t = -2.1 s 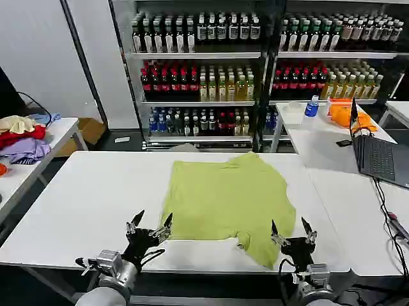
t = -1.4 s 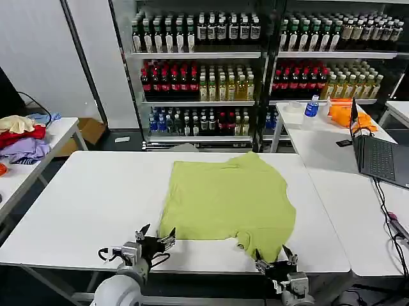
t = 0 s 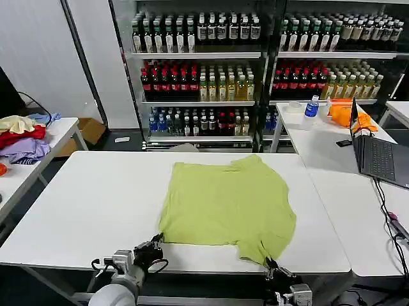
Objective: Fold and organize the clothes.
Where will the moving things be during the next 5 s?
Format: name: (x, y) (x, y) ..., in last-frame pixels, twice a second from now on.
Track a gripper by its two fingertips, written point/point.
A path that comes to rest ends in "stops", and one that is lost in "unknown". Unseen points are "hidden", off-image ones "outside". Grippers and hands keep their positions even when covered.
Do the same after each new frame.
lime green T-shirt: (230, 208) (226, 207) (225, 199) (225, 198) (225, 198) (225, 198) (225, 198) (225, 199) (224, 207) (220, 219) (216, 223)
robot's left gripper: (161, 233)/(162, 233) (150, 226)/(151, 226) (152, 217)/(153, 217) (161, 210)/(162, 210) (152, 205)/(173, 208) (149, 212)/(170, 214) (159, 219)/(160, 219) (163, 222)/(163, 222) (162, 230)/(162, 230) (139, 248)/(162, 250) (123, 239)/(147, 241)
robot's right gripper: (270, 254)/(270, 254) (281, 235)/(281, 235) (274, 214)/(274, 214) (268, 200)/(268, 200) (255, 204)/(276, 198) (270, 212)/(291, 208) (283, 223)/(283, 223) (281, 226)/(281, 226) (284, 234)/(284, 234) (272, 247)/(295, 242) (278, 224)/(302, 220)

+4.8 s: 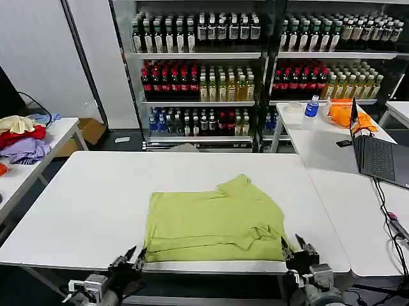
lime green T-shirt: (217, 223) (216, 223) (216, 223) (216, 223) (215, 224) (214, 224) (213, 223) (214, 223) (217, 229) (218, 235) (219, 237)
robot's left gripper: (130, 246)/(153, 249) (120, 219)/(142, 221) (131, 195)/(151, 196) (146, 193)/(165, 194) (159, 195)/(160, 195) (158, 196)/(159, 196) (155, 191)/(156, 191) (159, 193)/(160, 193) (161, 208)/(161, 208) (148, 222)/(169, 227) (142, 221)/(163, 225)
robot's right gripper: (277, 235)/(301, 231) (269, 205)/(291, 203) (253, 182)/(273, 180) (244, 173)/(262, 172) (244, 179)/(244, 179) (238, 182)/(238, 182) (242, 175)/(242, 175) (254, 174)/(254, 174) (267, 187)/(267, 187) (261, 206)/(278, 204) (258, 215)/(280, 212)

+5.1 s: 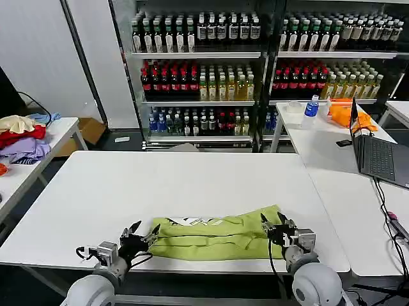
lime green T-shirt: (219, 237) (219, 237) (219, 237) (204, 234) (168, 228) (155, 225) (169, 225) (174, 227) stops
robot's left gripper: (141, 221)/(162, 225) (148, 226)/(169, 227) (162, 232)/(163, 232) (154, 229)/(155, 229) (94, 209)/(94, 208) (110, 193)/(110, 193) (160, 196)/(161, 196) (175, 212)/(190, 206) (147, 207)/(164, 202) (133, 221)/(149, 215) (149, 218)/(150, 218)
robot's right gripper: (259, 215)/(281, 213) (267, 222)/(289, 221) (270, 225)/(293, 224) (272, 224)/(295, 224) (274, 221)/(297, 221) (273, 223)/(296, 223) (272, 222)/(295, 222) (271, 220)/(294, 220) stops

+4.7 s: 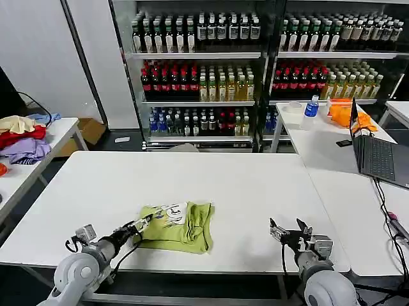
lime green T-shirt: (174, 228) (176, 228) (178, 228) (119, 207) (92, 199) (113, 201) (145, 205) (166, 207) (173, 207) stops
robot's left gripper: (135, 222)/(151, 215) (149, 218)/(149, 218) (149, 214)/(149, 213) (111, 191)/(112, 190) (71, 165)/(72, 164) (128, 191)/(128, 191) (171, 200)/(172, 200) (196, 190)/(215, 194) (190, 187)/(209, 187) (149, 191)/(168, 188) (134, 194)/(153, 190)
robot's right gripper: (272, 218)/(294, 218) (273, 218)/(295, 219) (273, 217)/(295, 218) (275, 215)/(297, 216) (270, 216)/(292, 216) (273, 220)/(295, 221) (276, 221)/(299, 221) (273, 218)/(296, 217) (252, 208)/(273, 207) (204, 192)/(224, 191) (195, 189)/(195, 189)

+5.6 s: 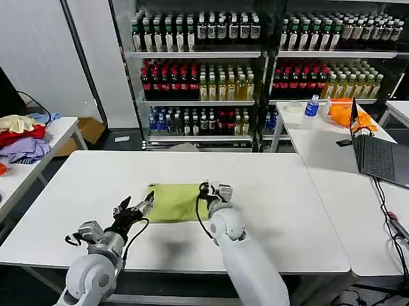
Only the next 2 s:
lime green T-shirt: (178, 203) (199, 197) (212, 193) stops
robot's right gripper: (203, 185)/(203, 185) (227, 181)/(227, 181) (236, 175)/(254, 173) (246, 171)/(266, 169) (258, 183)/(282, 180)

